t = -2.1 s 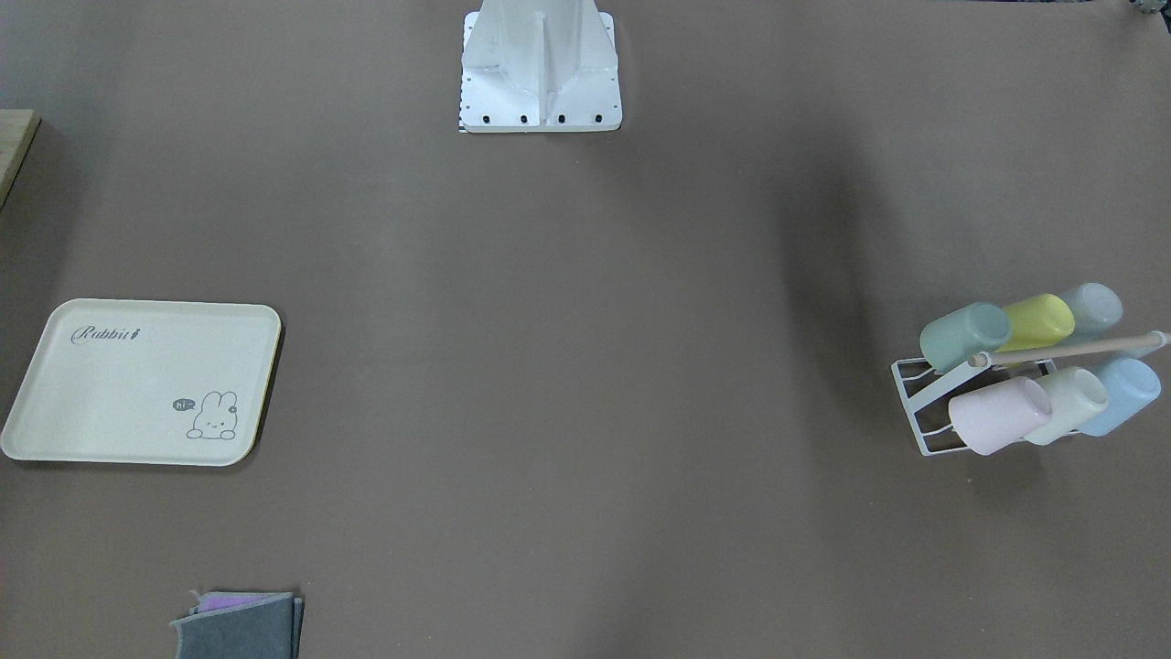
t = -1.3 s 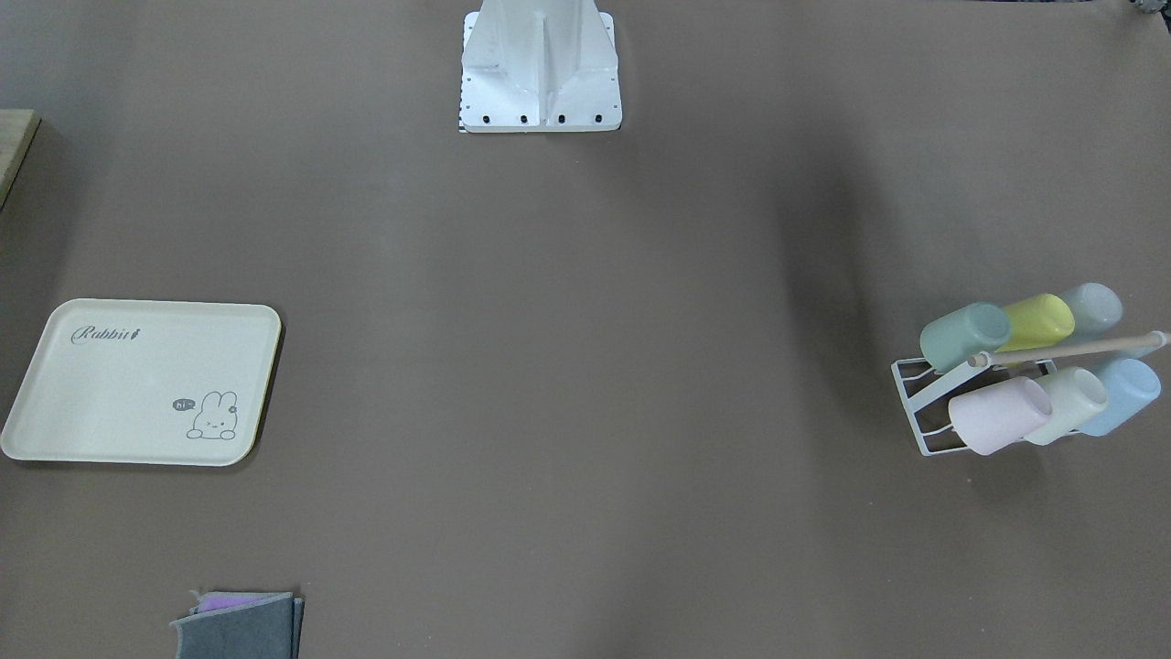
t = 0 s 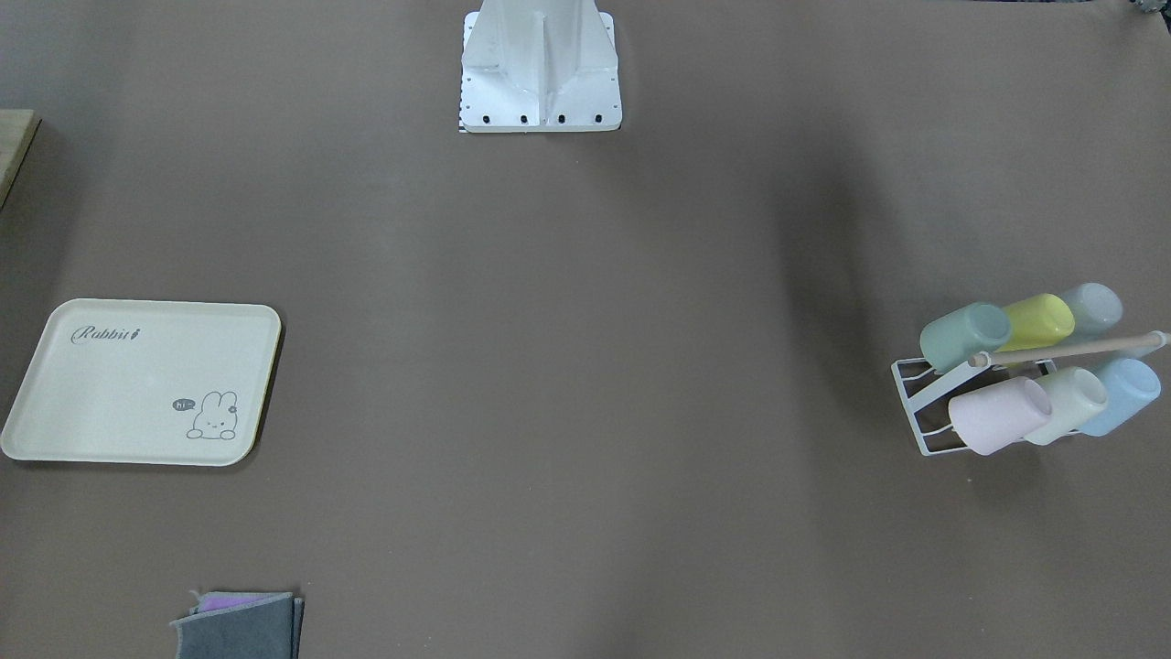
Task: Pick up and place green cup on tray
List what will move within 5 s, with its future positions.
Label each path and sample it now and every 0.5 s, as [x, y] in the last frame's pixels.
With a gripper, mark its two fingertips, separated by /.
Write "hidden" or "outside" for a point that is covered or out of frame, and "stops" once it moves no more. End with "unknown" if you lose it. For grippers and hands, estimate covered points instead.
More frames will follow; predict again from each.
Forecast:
robot's left gripper: outside outside outside outside outside/[1129, 216] outside/[1102, 198] [1160, 241]/[1059, 217] [1097, 256]/[1016, 230] [1033, 257]/[982, 228] [1012, 282]/[993, 244] [967, 307]/[971, 267]
robot's right gripper: outside outside outside outside outside outside outside [11, 347]/outside [16, 349]/outside [32, 356]/outside [52, 359]/outside

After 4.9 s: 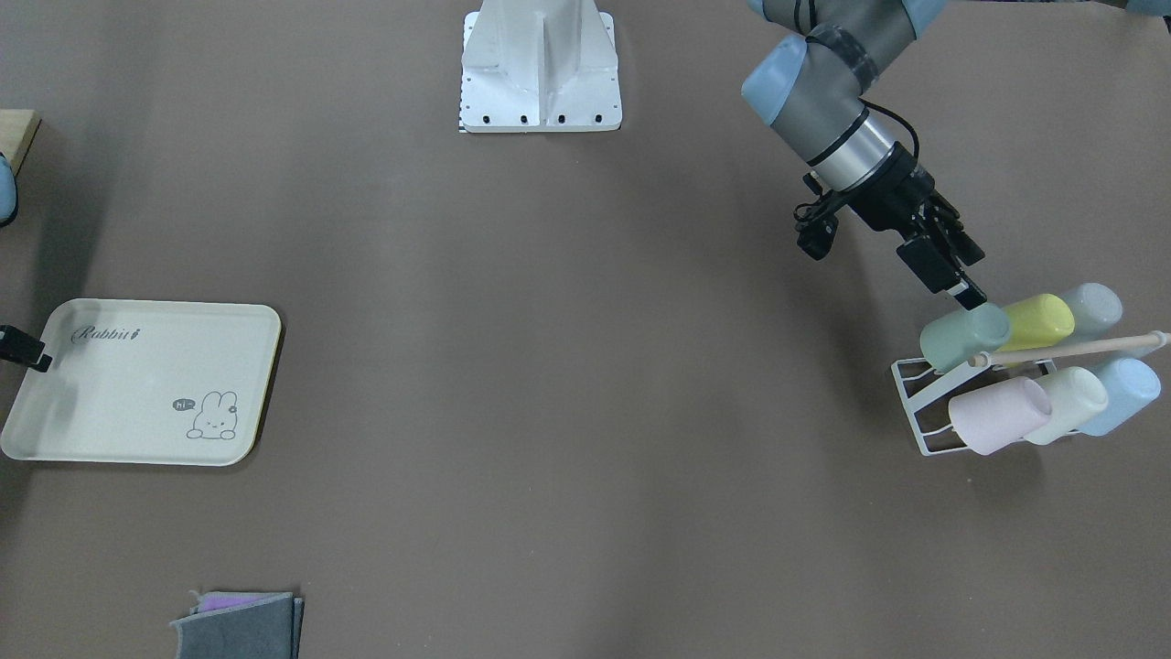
white rabbit tray: [145, 383] [143, 385] [142, 387] [170, 374] [258, 348] [390, 327] [523, 307] [540, 308] stops
robot's left gripper: [978, 301]/[977, 261] [943, 320]/[962, 279] [950, 333]/[980, 288] [934, 344]/[968, 300] [932, 349]/[966, 306] [931, 352]/[965, 310] [930, 355]/[965, 313] [934, 355]/[966, 317] stops
robot's right gripper: [51, 358]/outside [49, 360]/[15, 356] [45, 364]/[32, 363] [53, 359]/[49, 359] [138, 335]/[134, 336] [330, 316]/[326, 317] [426, 298]/[423, 299] [454, 293]/[451, 294] [419, 319]/[402, 320] [383, 329]/[325, 326] [207, 353]/[134, 352]

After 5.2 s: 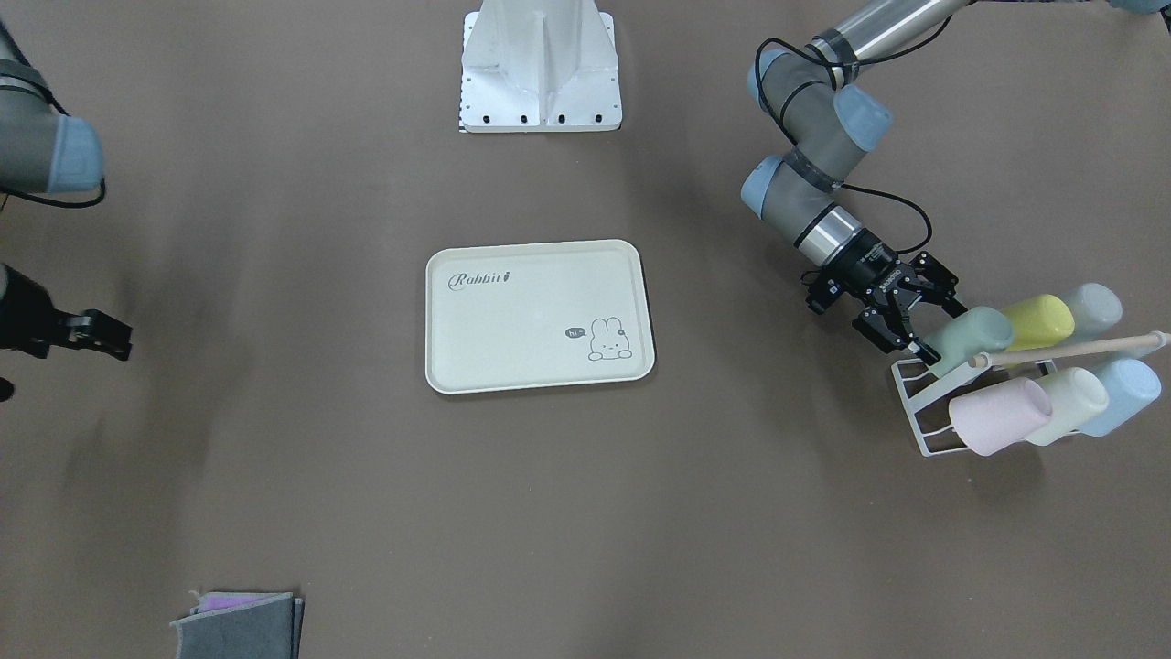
green cup: [970, 341] [970, 339] [970, 337] [970, 335] [984, 315] [999, 294] [985, 281] [931, 280] [885, 286] [858, 287] [811, 284]
robot's left gripper: [936, 359]/[969, 323] [942, 358]/[974, 323] [950, 355]/[982, 319] [954, 355]/[982, 323] [954, 349]/[982, 319] [985, 317]/[1014, 287] [980, 294]/[1009, 267] [909, 295]/[940, 274] [868, 296]/[892, 286] [844, 294]/[861, 289] [798, 294]/[808, 293]
robot's right gripper: [134, 347]/[58, 345] outside outside outside outside outside outside stops

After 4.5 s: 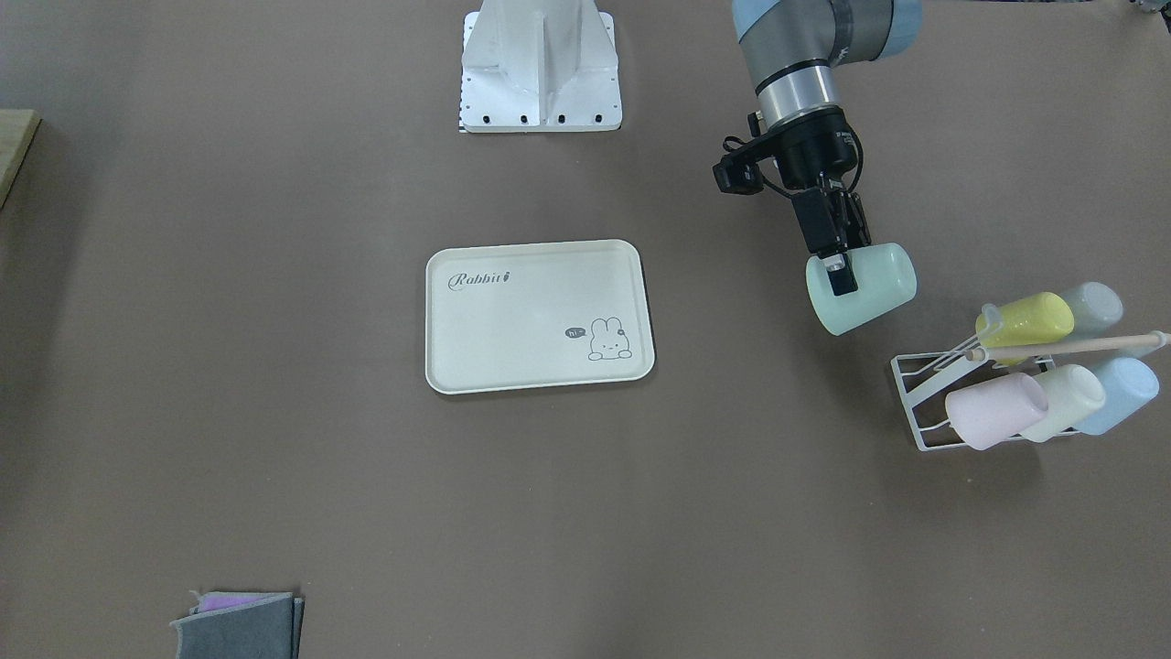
green cup: [862, 287] [815, 284] [766, 277] [714, 260] [650, 263] [580, 276] [520, 288] [526, 289] [528, 292] [528, 296] [532, 300]
robot's left gripper: [847, 294]/[864, 289] [801, 294]/[811, 293] [763, 283]/[765, 284] [711, 266]/[704, 264] [654, 279]/[638, 266] [581, 292]/[560, 265] [528, 309]/[504, 274] [530, 308]/[508, 267] [535, 315]/[514, 274] [531, 319]/[511, 278] [540, 323]/[519, 284]

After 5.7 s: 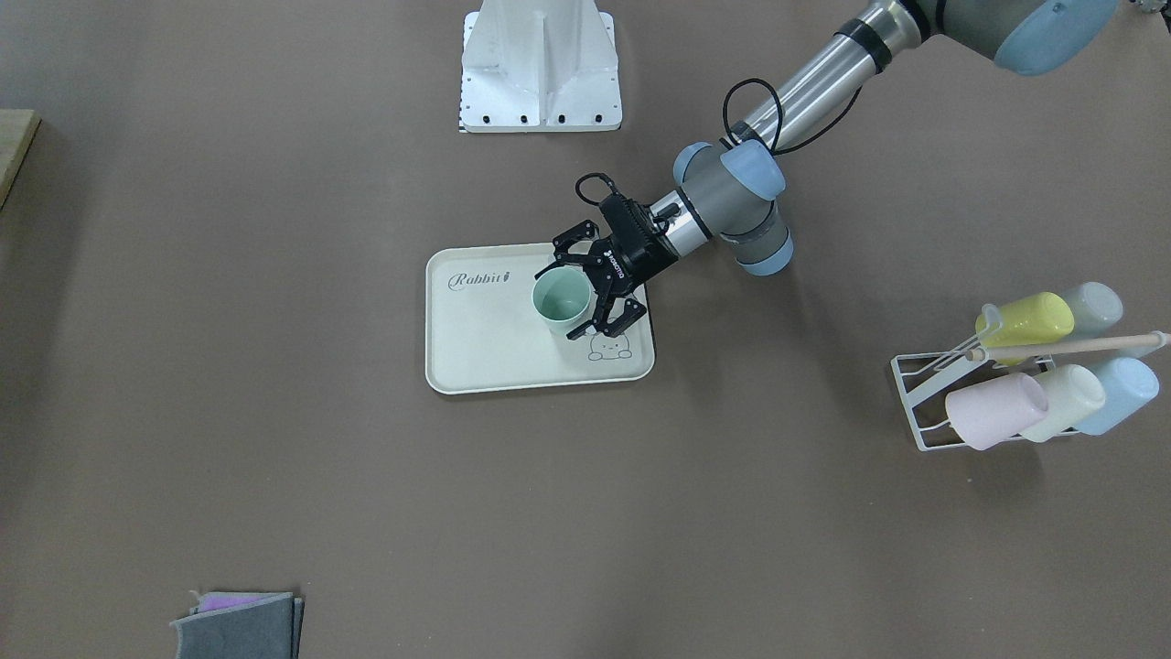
robot's left gripper: [567, 333]/[539, 280] [564, 320]/[535, 266] [561, 318]/[525, 265] [628, 354]/[581, 312] [734, 390]/[682, 359] [827, 398]/[760, 371] [979, 393]/[890, 360] [1162, 330]/[1076, 311] outside/[1165, 240] outside outside

